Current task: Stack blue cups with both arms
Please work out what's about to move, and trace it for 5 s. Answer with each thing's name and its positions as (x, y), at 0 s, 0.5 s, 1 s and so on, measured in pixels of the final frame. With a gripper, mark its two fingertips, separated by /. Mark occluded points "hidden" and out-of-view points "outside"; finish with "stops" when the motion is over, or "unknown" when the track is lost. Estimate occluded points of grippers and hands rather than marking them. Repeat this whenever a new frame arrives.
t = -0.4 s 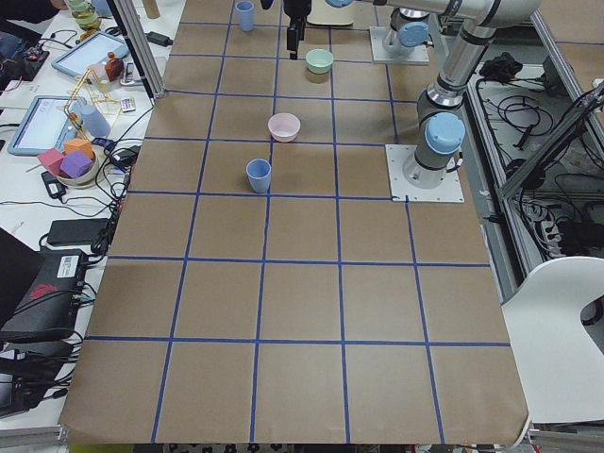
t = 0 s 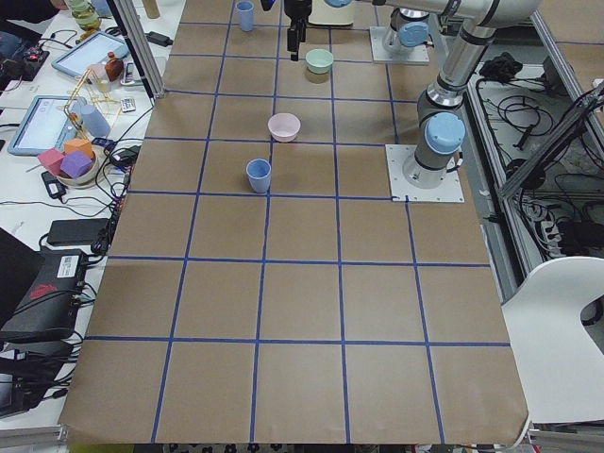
blue cup: (259, 176) (259, 176) (259, 176) (259, 176) (259, 176) (259, 176) (265, 148) (273, 113) (281, 78) (288, 79) (295, 84)
right gripper: (294, 60)/(294, 56) (280, 88)/(279, 83) (266, 115)/(263, 110) (254, 143)/(249, 138) (257, 168)/(253, 163) (260, 169)/(258, 164) (267, 140)/(265, 136) (276, 104)/(273, 101) (284, 68)/(281, 65) (291, 70)/(288, 66) (297, 76)/(295, 72)

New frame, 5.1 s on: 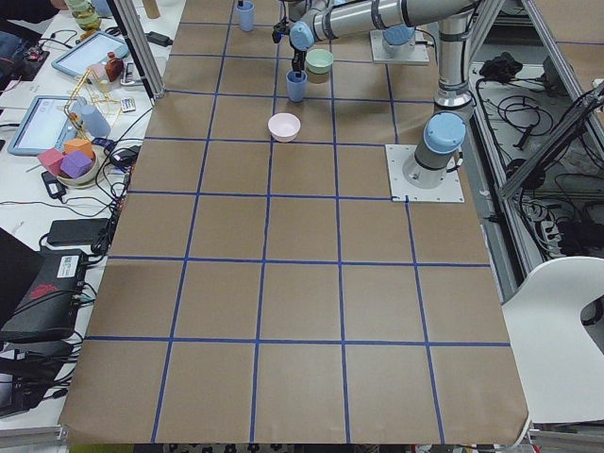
blue cup: (244, 16) (244, 16) (244, 16) (245, 11) (263, 26) (276, 38) (282, 47) (288, 57) (292, 63) (294, 68) (296, 72)
left gripper: (242, 7)/(240, 4) (242, 8)/(240, 5) (243, 9)/(241, 7) outside outside (277, 30)/(276, 27) (283, 39)/(282, 36) (289, 48)/(288, 45) (292, 54)/(291, 50) stops
right gripper: (298, 76)/(295, 73) (284, 69)/(281, 64) (269, 61)/(267, 56) (282, 44)/(281, 40) (285, 48)/(285, 44) stops

